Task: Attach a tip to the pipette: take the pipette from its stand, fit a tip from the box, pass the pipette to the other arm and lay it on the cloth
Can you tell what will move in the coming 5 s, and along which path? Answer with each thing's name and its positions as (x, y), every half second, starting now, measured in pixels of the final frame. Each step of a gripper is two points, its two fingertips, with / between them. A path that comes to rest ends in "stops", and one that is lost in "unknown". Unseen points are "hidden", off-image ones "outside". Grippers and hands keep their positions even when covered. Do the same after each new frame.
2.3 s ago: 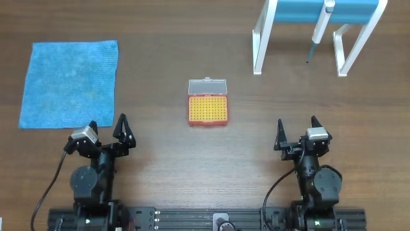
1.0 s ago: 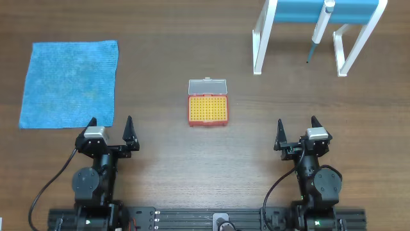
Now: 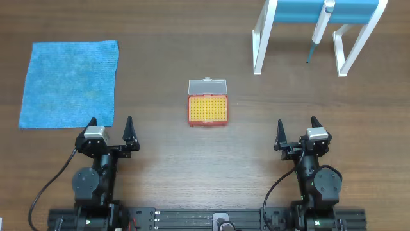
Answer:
white and blue pipette: (322, 26) (322, 26) (322, 26) (322, 26) (322, 26) (322, 26) (322, 26) (315, 27) (309, 27) (278, 40) (212, 72)
robot's right gripper: (281, 120)/(311, 117) (302, 94)/(334, 97) (305, 48)/(337, 50) (309, 30)/(339, 32) (305, 26)/(334, 27) (307, 25)/(335, 25) (312, 28)/(326, 28) (316, 28)/(320, 28) (314, 25)/(318, 25) (251, 59)/(254, 57) (191, 81)/(193, 78)

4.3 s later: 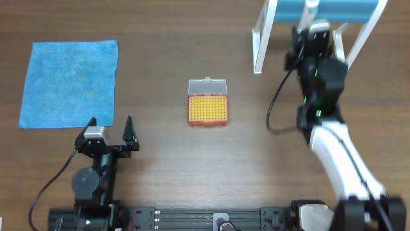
white and blue pipette: (305, 27) (238, 59) (199, 79) (200, 78) (202, 78) (202, 79) (202, 81) stops
robot's right gripper: (292, 30)/(296, 29) (207, 77)/(210, 74) (189, 84)/(191, 81) (193, 81)/(196, 79) (194, 80)/(196, 77) (194, 84)/(196, 81) (194, 86)/(196, 84) stops

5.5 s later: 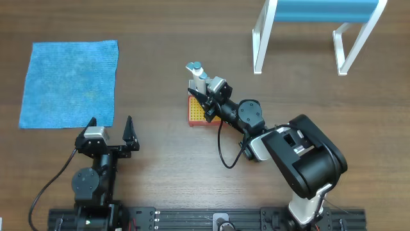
white and blue pipette: (199, 82) (201, 82) (203, 81) (202, 81) (202, 80) (201, 81) (202, 84) (203, 86) (202, 93) (200, 101) (196, 101)
red tip box with clear lid: (208, 103) (208, 103) (208, 103) (208, 103) (208, 103) (208, 103) (210, 104) (212, 106) (214, 106) stops
robot's right gripper: (192, 87)/(195, 85) (195, 88)/(197, 86) (196, 88)/(199, 85) (196, 88)/(198, 85) (195, 87)/(198, 85) (195, 88)/(198, 86) (197, 91)/(200, 88) (197, 92)/(200, 89) (196, 86)/(199, 83) (187, 86)/(189, 81) (162, 139)/(163, 134)

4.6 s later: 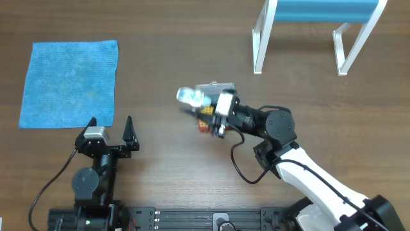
white and blue pipette: (200, 103) (195, 100) (190, 97) (188, 95) (188, 100) (185, 115) (182, 127) (182, 127) (175, 119) (154, 103) (134, 87)
yellow pipette tip: hidden hidden hidden hidden (182, 151) (191, 174) (199, 190) (201, 191) (196, 179) (184, 156) (173, 133)
robot's left gripper: (97, 118)/(129, 117) (97, 118)/(129, 117) (97, 118)/(129, 117) (134, 124)/(142, 120) (143, 124)/(143, 121) (153, 128)/(153, 132) (170, 109)/(167, 117) (193, 104)/(192, 107) (194, 101)/(193, 101) (169, 87)/(169, 86) (121, 41)/(121, 41)
robot's right gripper: (181, 108)/(182, 103) (162, 131)/(163, 126) (173, 109)/(176, 106) (176, 103)/(179, 101) (175, 104)/(178, 102) (176, 127)/(177, 127) (174, 147)/(174, 146) (173, 147)/(174, 146) (173, 145)/(176, 141) (221, 93)/(228, 91) (255, 75)/(271, 76)

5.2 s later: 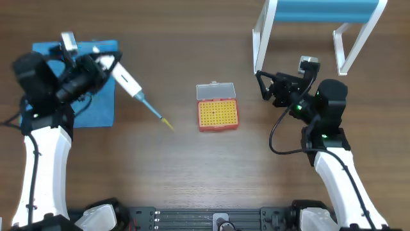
white and blue pipette: (126, 80) (101, 102) (51, 75) (56, 77) (61, 74) (68, 75) (70, 76) stops
yellow pipette tip: (168, 124) (136, 148) (77, 132) hidden hidden hidden hidden hidden (67, 123) stops
robot's left gripper: (118, 59)/(119, 56) (98, 91)/(103, 87) (42, 51)/(48, 49) (56, 61)/(61, 60) (59, 51)/(65, 52) (73, 63)/(78, 64) (61, 63)/(87, 62) (41, 45)/(71, 40) (81, 34)/(123, 38) (91, 146)/(127, 142) (85, 151)/(121, 147)
robot's right gripper: (259, 71)/(277, 73) (271, 65)/(294, 67) (265, 67)/(285, 72) (256, 68)/(275, 74) (249, 69)/(268, 76) (249, 68)/(268, 76) (250, 68)/(268, 76) (251, 68)/(269, 76) (281, 64)/(308, 65) (306, 125)/(346, 125) (298, 141)/(336, 142)

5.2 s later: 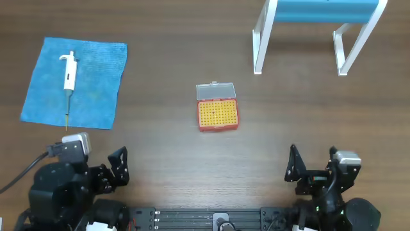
robot's left gripper: (89, 155)/(124, 149) (79, 156)/(115, 147) (90, 112)/(126, 115) (106, 116)/(138, 119) stops
robot's right gripper: (293, 147)/(329, 149) (288, 158)/(321, 162) (287, 158)/(321, 162) (287, 158)/(321, 162) (287, 158)/(321, 162) (302, 131)/(342, 131) (271, 127)/(306, 115) (277, 122)/(311, 116) (280, 117)/(317, 112) (277, 122)/(312, 116) (277, 122)/(312, 116)

